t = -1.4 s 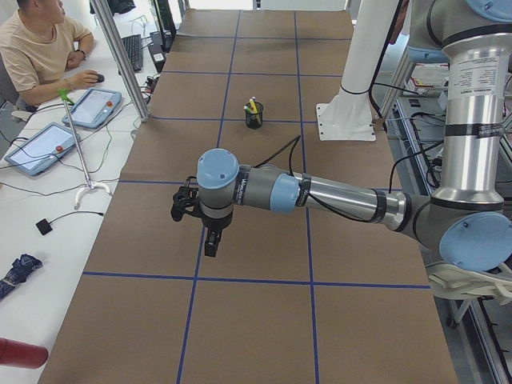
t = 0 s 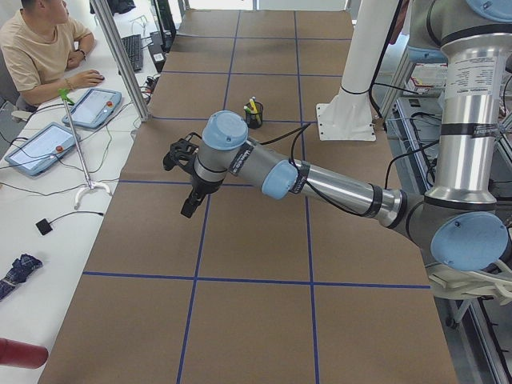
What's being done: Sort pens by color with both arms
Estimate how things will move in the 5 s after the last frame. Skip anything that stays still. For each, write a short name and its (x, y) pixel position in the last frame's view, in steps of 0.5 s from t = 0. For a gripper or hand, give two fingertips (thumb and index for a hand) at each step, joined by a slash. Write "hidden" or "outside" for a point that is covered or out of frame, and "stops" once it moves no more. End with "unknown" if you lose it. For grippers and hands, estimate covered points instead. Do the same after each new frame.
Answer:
robot's left gripper: (190, 216)/(205, 192) (183, 204)/(200, 182) (182, 195)/(200, 175) (185, 195)/(204, 175) (194, 212)/(209, 189) (208, 239)/(218, 213) (211, 253)/(222, 228) stops
robot's right gripper: (244, 2)/outside (235, 1)/outside (231, 10)/(226, 4) (228, 24)/(223, 18) (234, 42)/(230, 37) (242, 57)/(238, 51) (251, 74)/(248, 67) (253, 91)/(251, 84) (249, 97)/(248, 91) (247, 99)/(246, 92) (252, 103)/(250, 96)

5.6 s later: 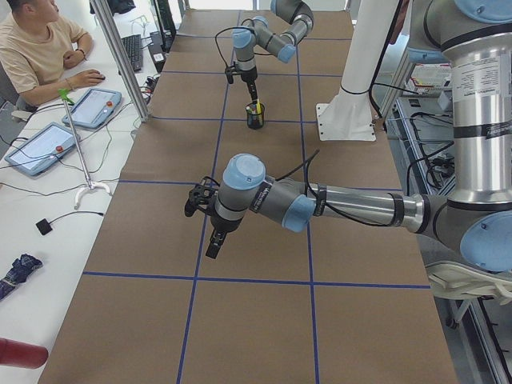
hand on the left: (64, 56)/(63, 66) (84, 51)/(86, 56) (104, 46)/(109, 46) (120, 42)/(128, 39) stops

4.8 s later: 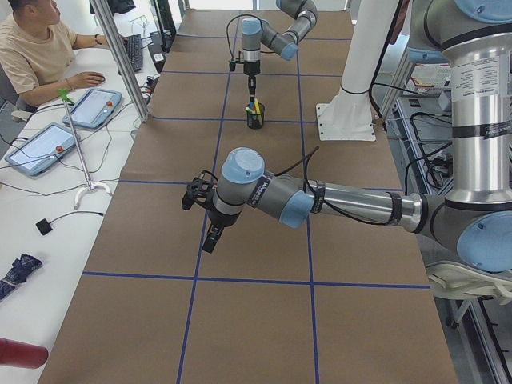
blue pen: (253, 113) (252, 111) (249, 101) (246, 87) (236, 75) (214, 67) (206, 69) (205, 75) (204, 81) (206, 87) (210, 93)
robot's right gripper: (253, 102)/(253, 101) (252, 100)/(252, 98) (254, 88)/(254, 87) (250, 70)/(250, 69) (236, 64)/(236, 63) (217, 60)/(218, 58) (203, 65)/(204, 63) (202, 71)/(203, 69) (208, 77)/(209, 75) (211, 82)/(213, 77) (209, 83)/(214, 73)

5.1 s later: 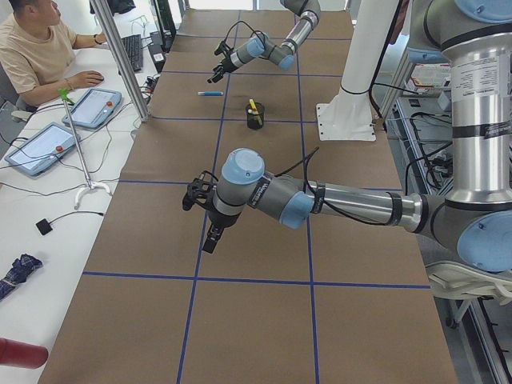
robot's left gripper: (208, 249)/(219, 224) (198, 234)/(211, 210) (189, 198)/(203, 175) (192, 154)/(209, 137) (207, 132)/(222, 117) (211, 108)/(225, 98) (215, 93)/(229, 88) (229, 97)/(244, 95) (238, 101)/(252, 101) (246, 103)/(260, 103) (247, 106)/(260, 106)
robot's right gripper: (209, 83)/(214, 73) (211, 75)/(216, 65) (217, 56)/(220, 47) (218, 41)/(220, 31) (220, 32)/(222, 22) (224, 30)/(226, 21) stops

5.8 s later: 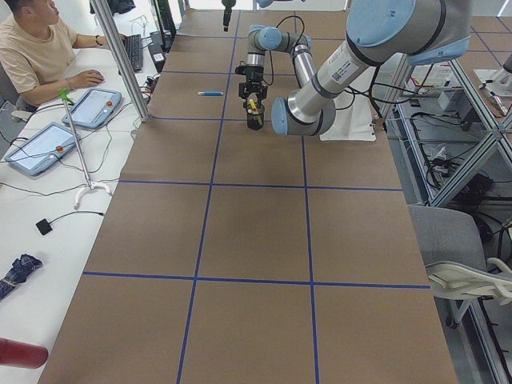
white marker with red cap: (254, 116) (254, 116) (254, 116) (254, 115) (254, 115) (252, 112) (250, 107) (244, 99) (234, 89) (224, 79) (216, 80)
black mesh pen cup: (255, 116) (255, 116) (255, 116) (255, 116) (255, 116) (253, 116) (247, 117) stops
yellow pen: (256, 112) (256, 112) (256, 112) (256, 112) (256, 112) (253, 112) (248, 111) stops
robot's left gripper: (245, 109)/(258, 110) (246, 111)/(257, 112) (247, 112)/(256, 112) (247, 111)/(256, 112) (249, 111)/(255, 112) (252, 108)/(255, 108) (255, 102)/(258, 102) (256, 89)/(259, 89) (241, 80)/(244, 79) (234, 77)/(236, 76) (228, 82)/(229, 80)
robot's right gripper: (226, 33)/(229, 23) (226, 33)/(228, 24) (226, 33)/(228, 24) (226, 33)/(228, 23) (226, 33)/(228, 23) (226, 33)/(228, 23) (226, 33)/(228, 23) (226, 32)/(228, 23) (224, 28)/(227, 19) (225, 25)/(227, 15) (227, 22)/(228, 13)

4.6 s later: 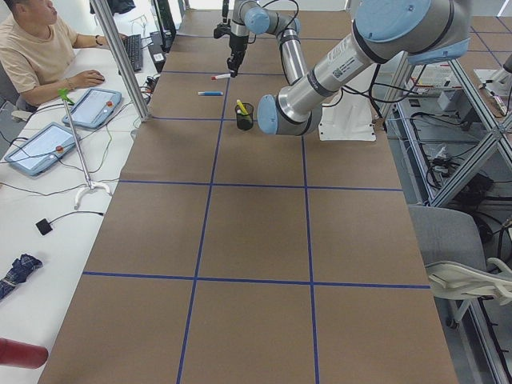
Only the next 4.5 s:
white marker with red cap: (222, 77) (213, 81) (205, 84) (199, 88) (205, 95) (211, 102) stops
robot's left gripper: (233, 78)/(235, 76) (226, 84)/(226, 81) (215, 87)/(215, 84) (214, 90)/(214, 88) (219, 93)/(219, 91) (220, 93)/(221, 87) (222, 83)/(224, 73) (227, 72)/(231, 63) (220, 79)/(227, 70) (214, 91)/(225, 83)
robot's right gripper: (226, 24)/(227, 15) (227, 21)/(228, 13) (227, 21)/(228, 12) (227, 21)/(228, 12) (227, 21)/(228, 13) (227, 21)/(228, 13) (227, 21)/(228, 12) (226, 20)/(227, 11) (223, 23)/(221, 15) (225, 33)/(223, 26)

